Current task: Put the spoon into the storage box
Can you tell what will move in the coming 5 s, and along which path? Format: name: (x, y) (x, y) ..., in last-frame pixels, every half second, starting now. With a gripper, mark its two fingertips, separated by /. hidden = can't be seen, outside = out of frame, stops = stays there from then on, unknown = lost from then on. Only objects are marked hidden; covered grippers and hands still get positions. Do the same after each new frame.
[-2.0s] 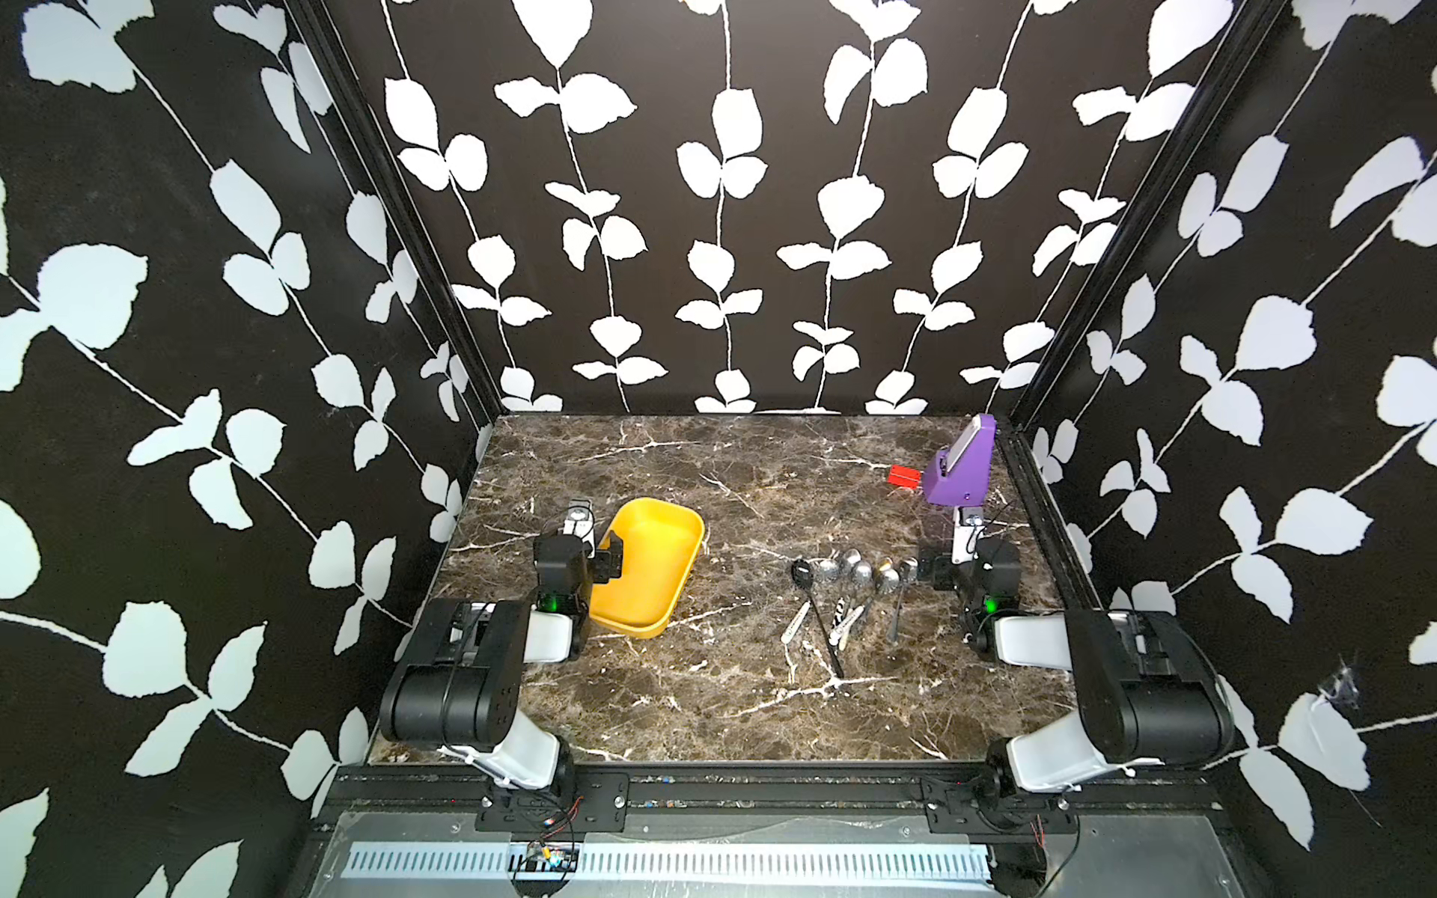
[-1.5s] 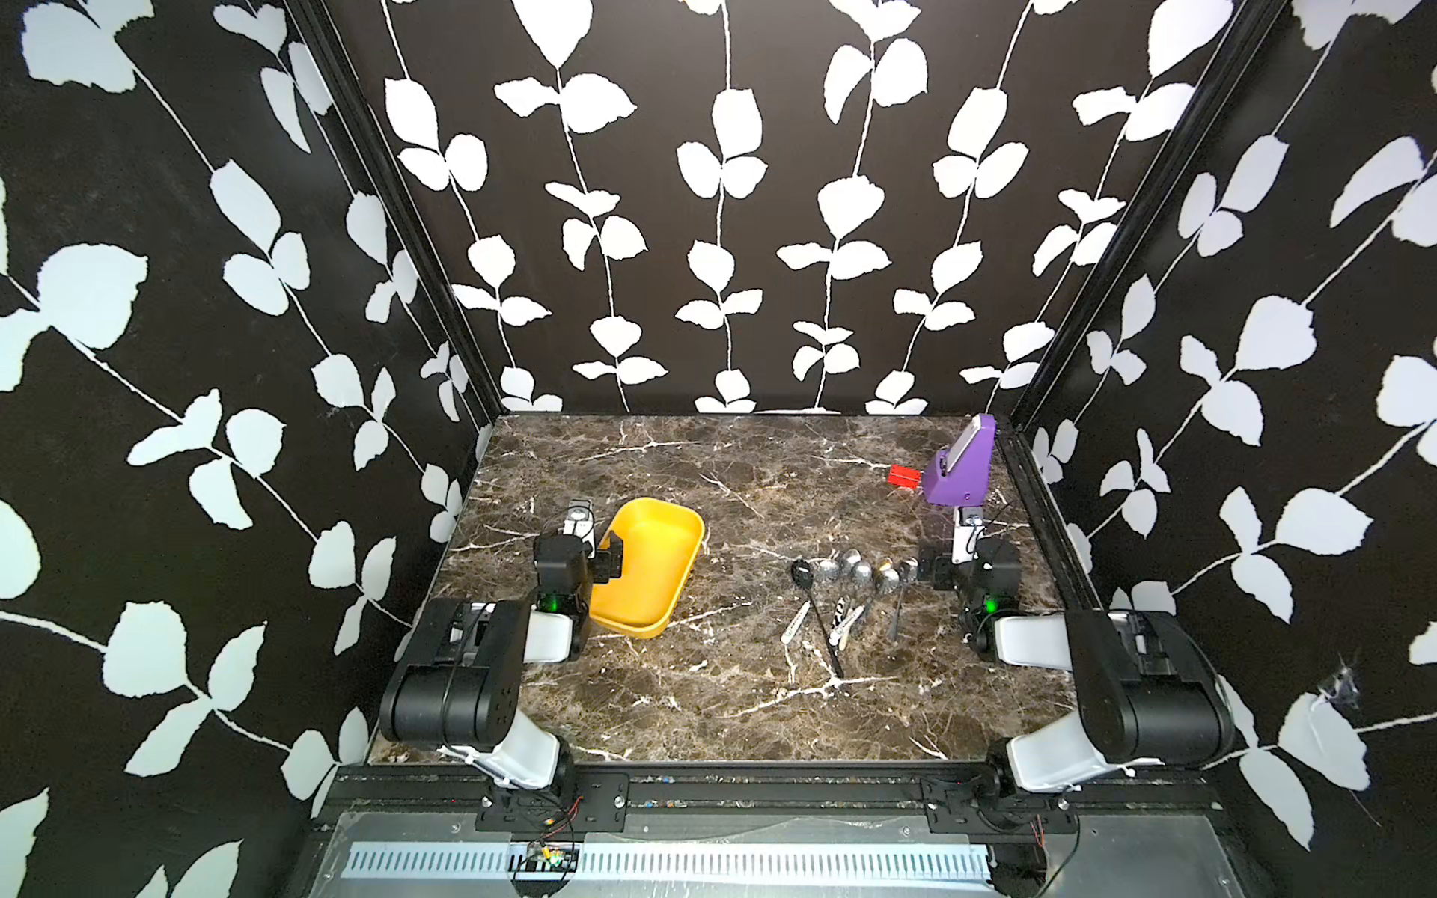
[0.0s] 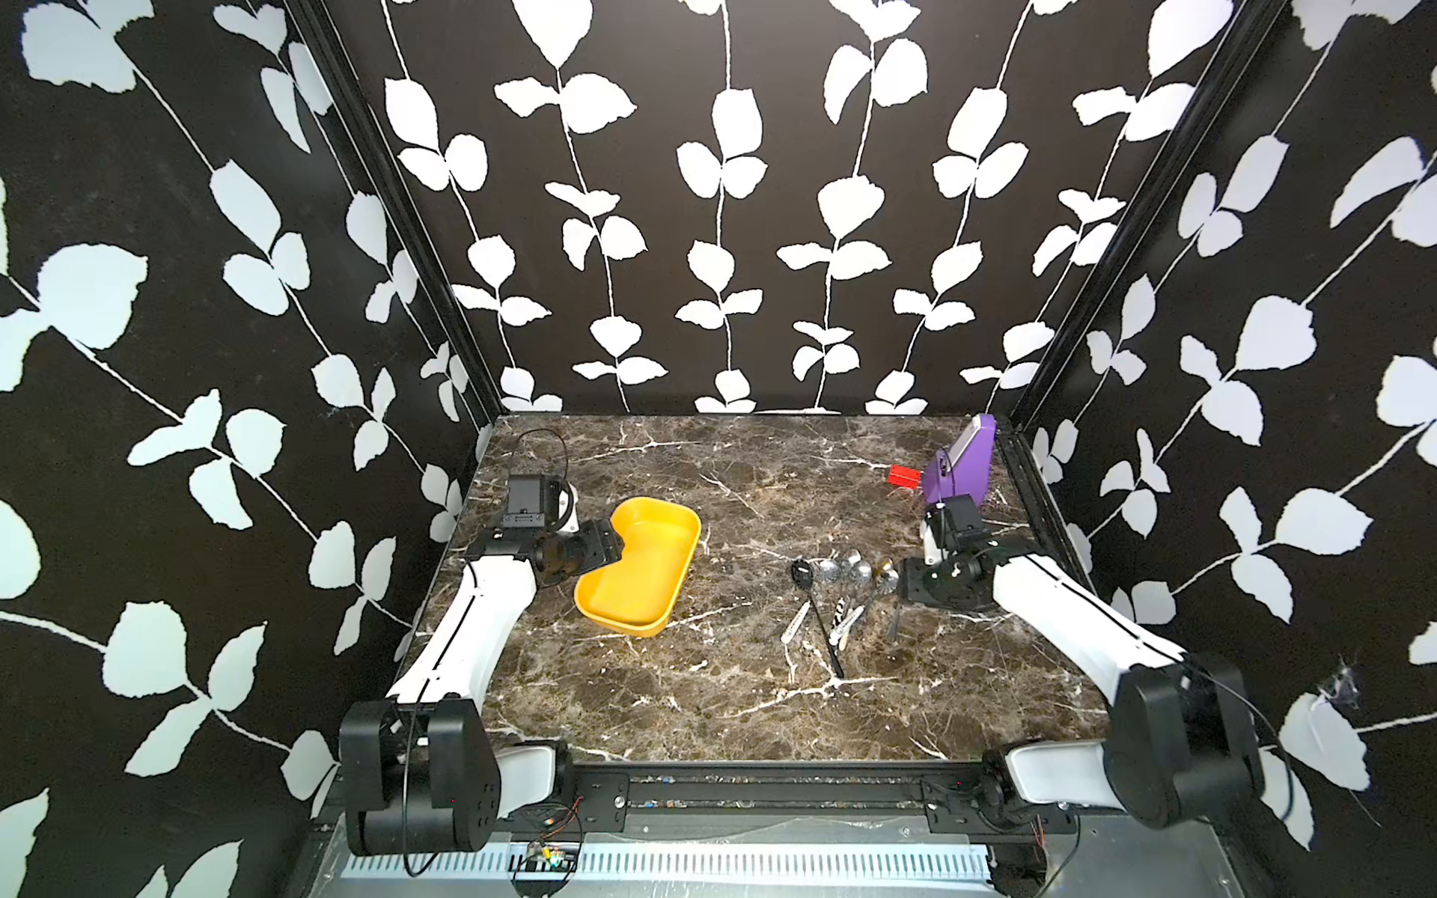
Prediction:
yellow storage box: (640, 566) (640, 566) (640, 566) (640, 566) (640, 566) (640, 566) (640, 566) (669, 561) (692, 557) stops
plain steel spoon: (900, 595) (900, 595) (902, 597) (905, 599) (906, 588) (903, 568) (885, 555) (882, 552) (873, 555) (763, 512) (690, 524)
left gripper: (611, 532)/(615, 557) (611, 532)/(615, 557) (611, 532)/(615, 557) (612, 533)/(616, 557) (618, 535)/(619, 557) (626, 537)/(621, 556) (613, 539)/(615, 552) (642, 541)/(644, 555) (669, 543)/(669, 557) (608, 520)/(613, 546) (600, 537)/(607, 568)
right gripper: (903, 595)/(921, 599) (896, 598)/(916, 601) (896, 601)/(911, 602) (900, 599)/(909, 599) (901, 588)/(910, 588) (899, 568)/(908, 568) (880, 555)/(889, 555) (878, 552)/(887, 552) (869, 555)/(878, 555) (759, 511)/(768, 511) (685, 521)/(694, 521)

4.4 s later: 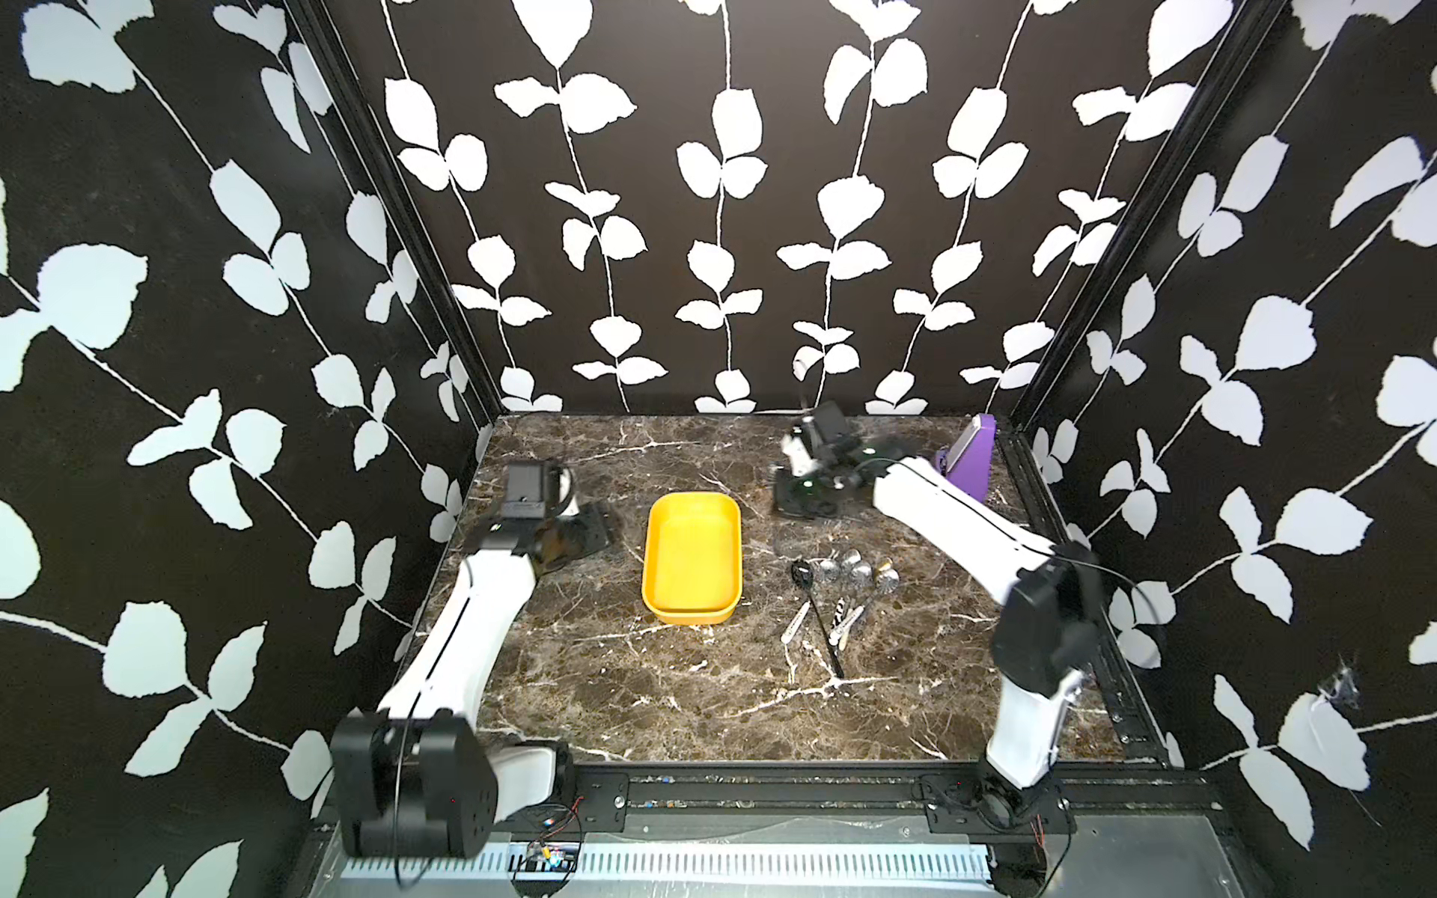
plain steel spoon: (781, 510) (692, 521) (684, 534) (676, 548) (669, 559) stops
left gripper: (611, 516)/(615, 541) (600, 537)/(606, 568) (604, 539)/(610, 570) (608, 541)/(614, 571) (608, 543)/(615, 573) (596, 542)/(603, 573) (601, 542)/(609, 566) (699, 557)/(715, 555) (767, 588)/(786, 573) (790, 615)/(811, 598) (795, 624)/(816, 608)
right gripper: (777, 510)/(786, 510) (687, 519)/(696, 519) (679, 532)/(688, 532) (671, 546)/(680, 546) (664, 556)/(675, 556) (683, 536)/(701, 537) (786, 470)/(804, 473) (879, 510)/(894, 517) (915, 532)/(928, 542) stops

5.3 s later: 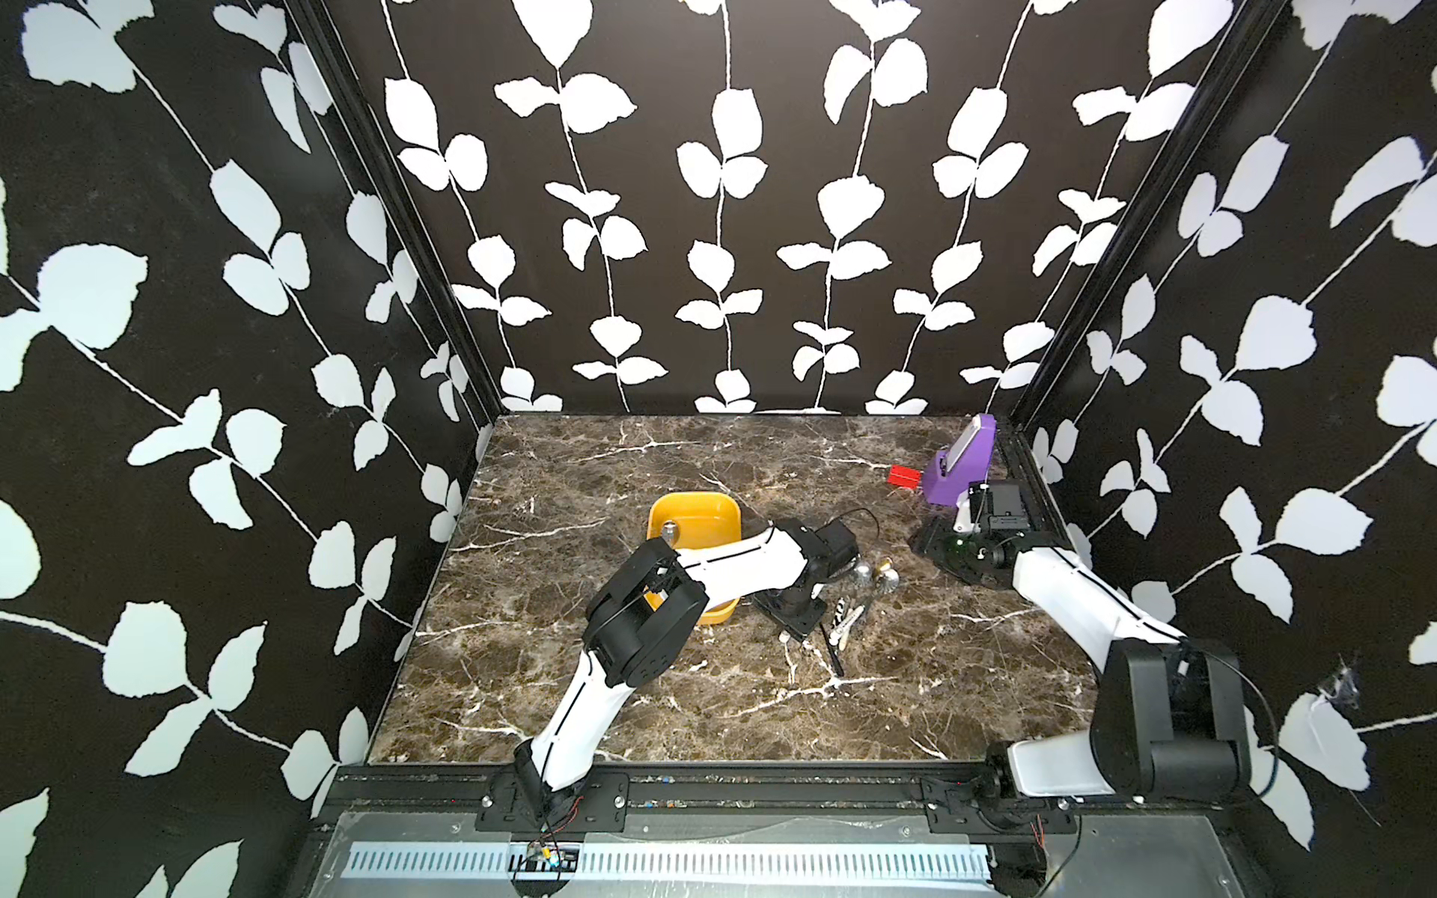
white-handled spoon: (811, 599) (809, 596) (805, 590) (802, 586) hidden hidden (705, 548) (691, 555) stops
left gripper: (797, 626)/(817, 613) (797, 616)/(811, 610) (795, 605)/(806, 602) (807, 605)/(818, 603) (820, 605)/(831, 603) (772, 578)/(783, 577) (700, 562)/(709, 562) (685, 572)/(694, 572) stops

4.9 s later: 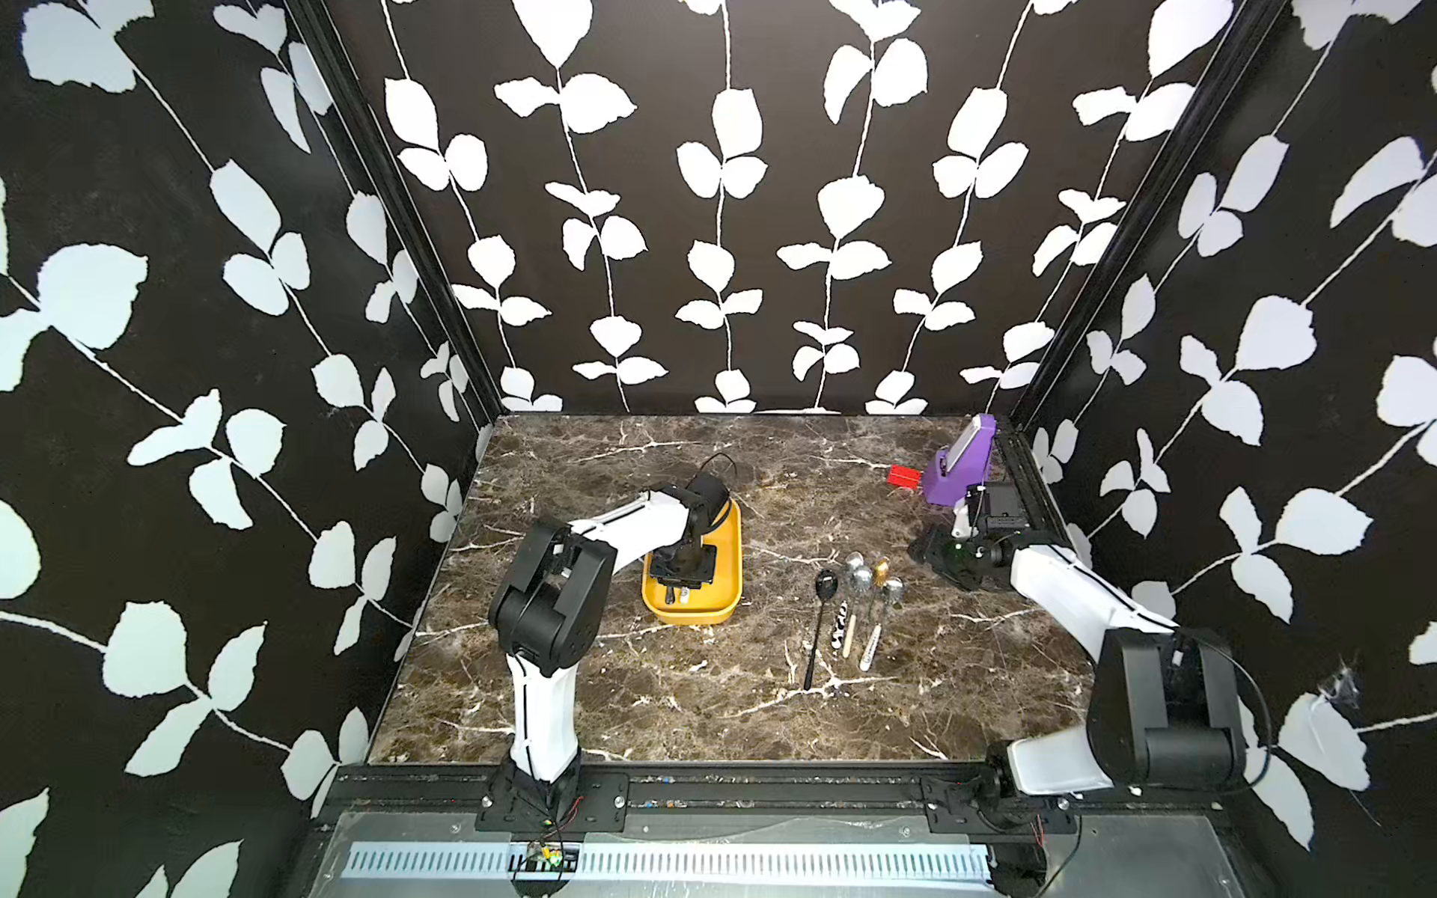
white-handled spoon: (880, 624) (880, 624) (880, 624) (880, 624) (881, 625) (884, 628) (889, 612) (833, 568) (731, 541) (710, 550) (710, 559)
left gripper: (678, 577)/(696, 577) (671, 559)/(692, 561) (664, 537)/(685, 540) (660, 548)/(680, 551) (654, 556)/(675, 558) (651, 559)/(672, 561) (644, 560)/(664, 563) (623, 573)/(644, 577) (605, 590)/(625, 595) stops
right gripper: (909, 548)/(923, 559) (909, 555)/(923, 566) (901, 575)/(917, 584) (873, 614)/(893, 618) (873, 625)/(891, 626) (879, 632)/(891, 632) (884, 618)/(893, 618) (829, 574)/(837, 574) (727, 546)/(736, 546) (705, 554)/(714, 554) (705, 564)/(714, 564)

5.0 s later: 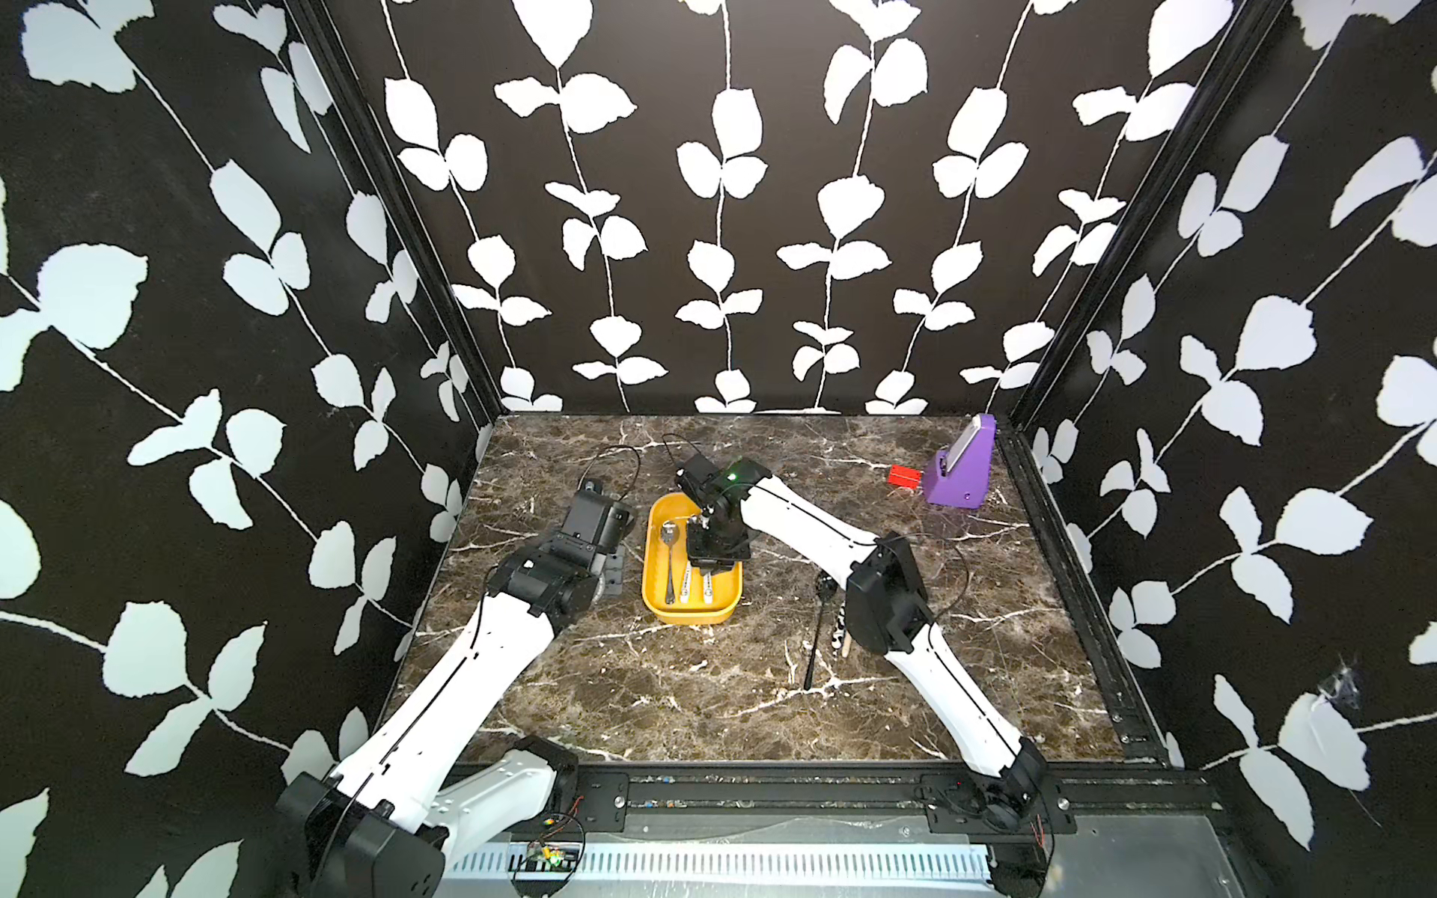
left gripper: (600, 590)/(620, 595) (602, 589)/(622, 594) (605, 586)/(626, 591) (666, 563)/(687, 568) (786, 588)/(806, 592) (831, 608)/(851, 613) (835, 618)/(855, 623) (835, 620)/(852, 624) (835, 619)/(846, 621) (833, 613)/(842, 615) (820, 595)/(828, 597)
right gripper: (705, 563)/(714, 563) (703, 556)/(718, 556) (705, 538)/(722, 538) (852, 501)/(870, 507) (923, 558)/(939, 569) stops

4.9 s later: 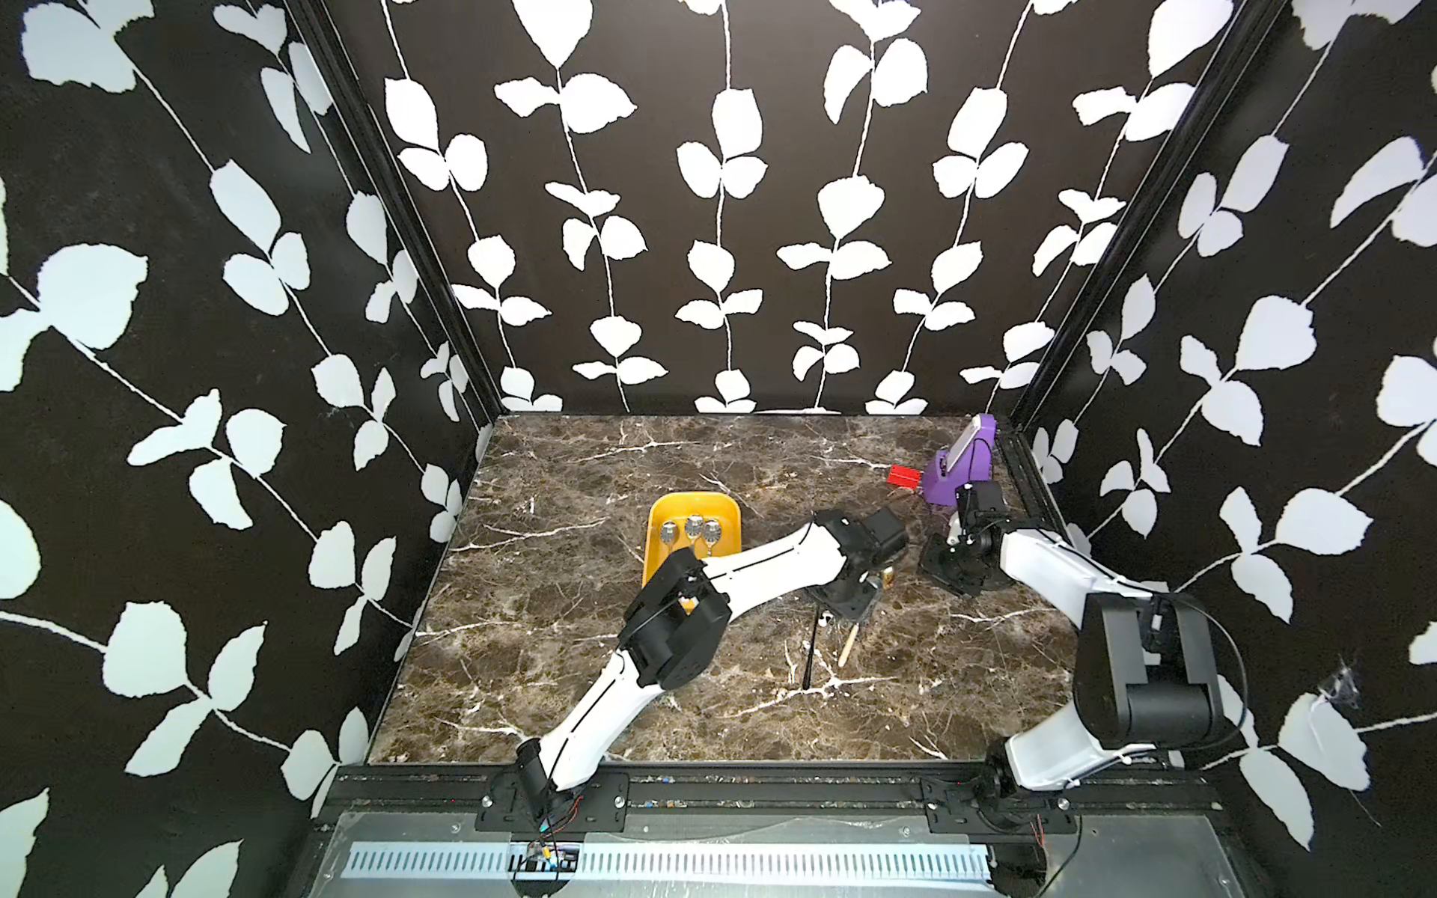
spoon with black-and-white patterned handle: (844, 588) (775, 546) (725, 557) stops
left gripper: (833, 604)/(842, 606) (766, 559)/(775, 561) (716, 570)/(725, 572) (715, 573)/(724, 575) (718, 575)/(727, 577) (718, 575)/(728, 577) (713, 571)/(731, 573) (700, 553)/(720, 556) (664, 548)/(684, 550) (644, 554)/(664, 556) (640, 564)/(661, 566)
right gripper: (921, 566)/(936, 577) (921, 566)/(936, 577) (918, 566)/(934, 577) (916, 568)/(932, 579) (916, 568)/(932, 579) (916, 568)/(932, 579) (917, 568)/(932, 580) (910, 576)/(926, 587) (868, 604)/(887, 612) (841, 627)/(861, 632) (841, 633)/(856, 635)

